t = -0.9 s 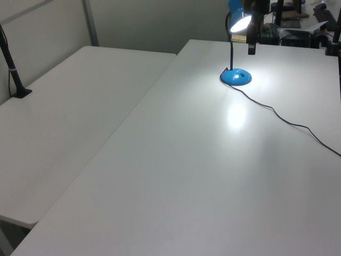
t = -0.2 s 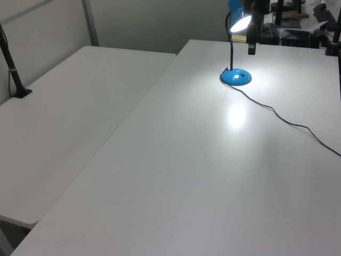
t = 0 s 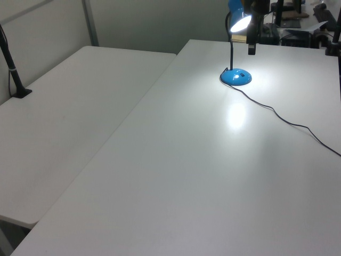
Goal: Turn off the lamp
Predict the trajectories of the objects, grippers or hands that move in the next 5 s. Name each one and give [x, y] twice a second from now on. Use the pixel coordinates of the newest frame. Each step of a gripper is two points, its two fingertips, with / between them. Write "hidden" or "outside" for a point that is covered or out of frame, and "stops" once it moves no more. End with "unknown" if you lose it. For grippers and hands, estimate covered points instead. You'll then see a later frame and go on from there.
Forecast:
gripper: [257, 43]/[252, 54] [255, 50]/[253, 54] [254, 52]/[254, 52] [254, 52]/[254, 52] [262, 41]/[262, 41] [259, 45]/[259, 45] [254, 64]/[254, 64] [250, 73]/[249, 73] [247, 73]/[247, 73] stops

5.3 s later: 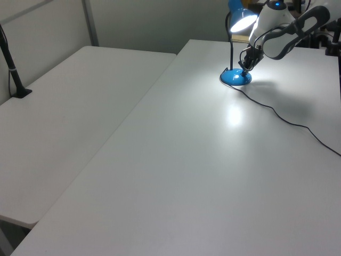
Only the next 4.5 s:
gripper: [245, 74]/[244, 74] [245, 75]/[245, 75] [243, 76]/[243, 77] [246, 77]/[245, 77] [239, 75]/[239, 75] [242, 64]/[242, 65] [251, 54]/[251, 54] [253, 52]/[253, 53] [255, 43]/[251, 54] [255, 41]/[251, 53]

